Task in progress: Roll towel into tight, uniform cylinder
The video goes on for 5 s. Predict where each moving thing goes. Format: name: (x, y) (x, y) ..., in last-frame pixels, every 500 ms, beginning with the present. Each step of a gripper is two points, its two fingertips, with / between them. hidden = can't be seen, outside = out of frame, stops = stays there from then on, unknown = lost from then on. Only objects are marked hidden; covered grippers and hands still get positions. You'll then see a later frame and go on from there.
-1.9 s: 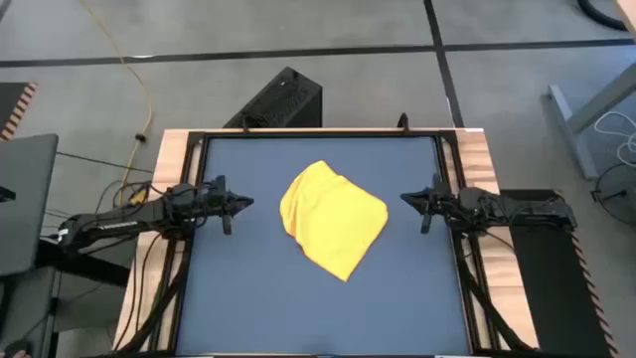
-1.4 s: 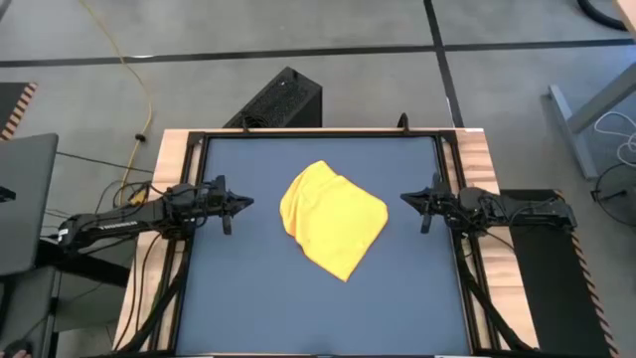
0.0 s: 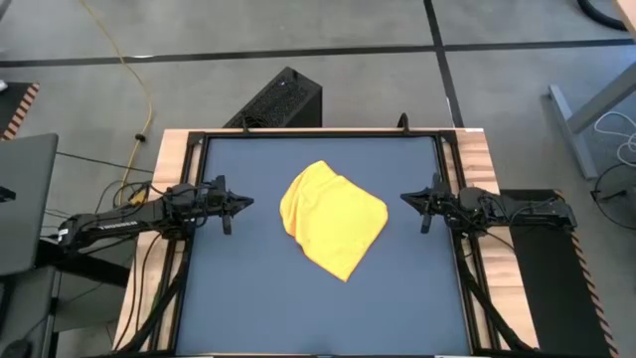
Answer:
robot's left gripper: (254, 201)/(254, 201) (254, 201)/(254, 201) (254, 200)/(254, 200) (242, 194)/(242, 194) (277, 224)/(277, 224) (321, 264)/(321, 264) (343, 278)/(343, 278) (348, 271)/(343, 280) (346, 271)/(341, 280) (336, 273)/(336, 273) (317, 271)/(317, 271)
robot's right gripper: (399, 197)/(400, 196) (399, 197)/(400, 196) (400, 196)/(400, 194) (416, 163)/(416, 162) (380, 203)/(380, 202) (364, 236)/(364, 234) (365, 236)/(365, 235) (365, 234)/(365, 232) (368, 234)/(368, 232) (371, 233)/(371, 231) (371, 242)/(371, 239)

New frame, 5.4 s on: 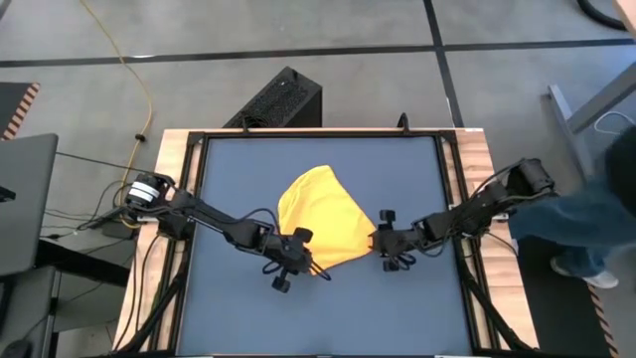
yellow towel: (323, 221) (323, 221) (322, 221) (319, 222) (316, 223) (317, 213) (318, 204) (315, 211) (310, 230) (303, 249) (299, 249)
robot's left gripper: (312, 268)/(312, 268) (313, 268)/(313, 268) (312, 268)/(312, 268) (312, 270)/(312, 270) (307, 269)/(307, 269) (292, 248)/(292, 248) (290, 196)/(290, 196) (288, 192)/(288, 192) (281, 276)/(281, 276) (264, 280)/(264, 281) (249, 281)/(248, 283)
robot's right gripper: (369, 248)/(368, 237) (369, 246)/(369, 232) (379, 252)/(377, 239) (369, 245)/(369, 239) (367, 234)/(367, 234) (369, 221)/(369, 220) (367, 171)/(367, 171) (369, 166)/(369, 165) (361, 272)/(360, 268) (347, 241)/(348, 232) (328, 215)/(328, 210)

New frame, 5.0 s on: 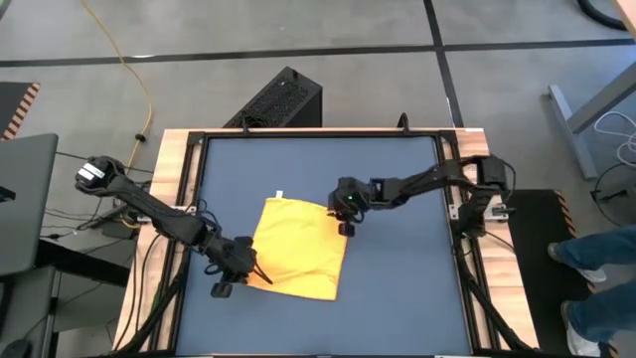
yellow towel: (299, 249) (307, 240) (329, 232) (333, 235) (333, 237) (333, 238) (327, 246) stops
robot's left gripper: (249, 281)/(248, 283) (248, 271)/(247, 271) (245, 263)/(244, 271) (304, 267)/(301, 277) (324, 281)/(319, 288) (318, 285)/(315, 288) (282, 294)/(282, 294) (284, 290)/(284, 290) stops
robot's right gripper: (328, 215)/(328, 210) (354, 207)/(354, 206) (390, 215)/(391, 214) (385, 222)/(386, 221) (381, 223)/(382, 221) (382, 233)/(383, 231) (386, 253)/(386, 250) (390, 275)/(390, 271) (384, 278)/(388, 265) (382, 268)/(385, 259) (387, 260)/(388, 260)

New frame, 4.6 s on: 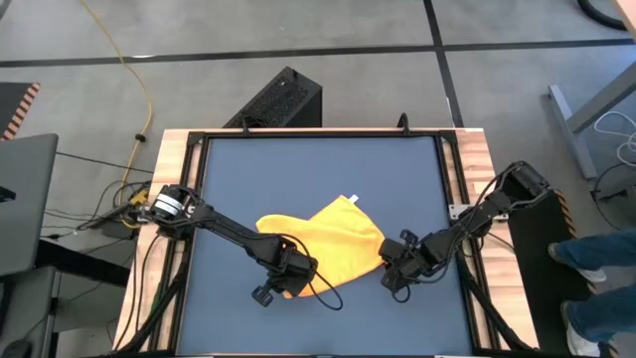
yellow towel: (324, 247) (327, 246) (322, 237) (307, 203) (305, 216) (310, 267) (309, 262) (310, 259) stops
robot's left gripper: (285, 290)/(285, 290) (289, 283)/(289, 283) (279, 247)/(279, 247) (258, 164)/(258, 164) (255, 256)/(255, 256) (253, 293)/(253, 293) (259, 274)/(259, 274) (259, 256)/(259, 256) (259, 250)/(259, 251) (259, 245)/(259, 245) (254, 242)/(254, 242)
robot's right gripper: (383, 264)/(385, 259) (388, 258)/(388, 258) (381, 221)/(381, 221) (382, 134)/(382, 134) (372, 254)/(372, 254) (371, 297)/(371, 297) (368, 246)/(368, 246) (365, 236)/(366, 232) (372, 246)/(373, 240) (360, 260)/(361, 253) (370, 267)/(372, 261)

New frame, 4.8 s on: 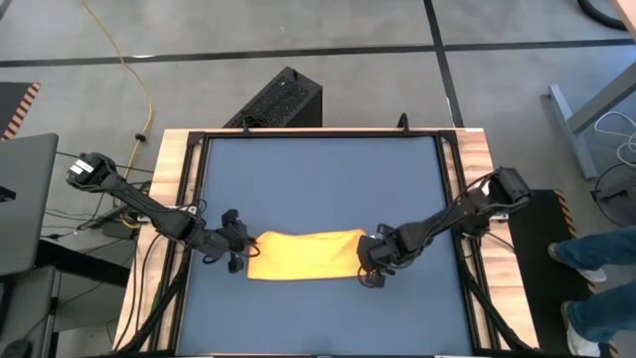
robot's right gripper: (369, 264)/(371, 258) (365, 263)/(366, 256) (358, 244)/(360, 238) (361, 239)/(364, 233) (361, 238)/(363, 232) (361, 238)/(363, 232) (361, 238)/(363, 232) (362, 236)/(363, 236) (367, 239)/(367, 239) (369, 236)/(369, 236) (368, 233)/(368, 233)

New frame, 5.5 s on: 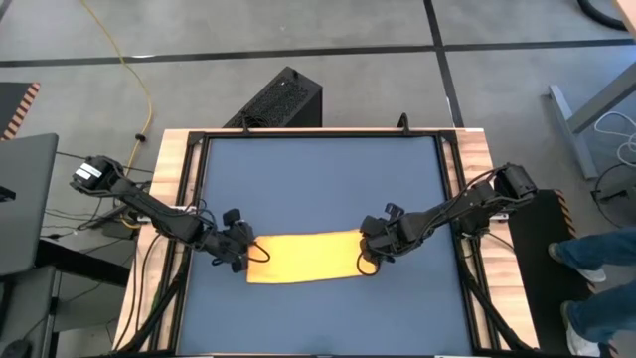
yellow towel: (310, 257) (310, 257) (310, 257) (312, 260) (312, 262) (308, 262) (299, 258) stops
robot's left gripper: (257, 239)/(257, 242) (263, 235)/(264, 240) (270, 265)/(269, 269) (262, 259)/(262, 263) (258, 217)/(258, 221) (277, 254)/(276, 259) (268, 234)/(268, 238) (279, 220)/(279, 224) (293, 265)/(293, 270) (288, 265)/(287, 270) (279, 264)/(279, 268)
robot's right gripper: (372, 234)/(374, 229) (359, 243)/(360, 238) (359, 244)/(360, 240) (368, 270)/(369, 266) (353, 282)/(353, 277) (348, 262)/(348, 258) (355, 296)/(354, 291) (353, 289)/(353, 284) (311, 246)/(311, 242) (289, 223)/(289, 219) (306, 226)/(307, 224)

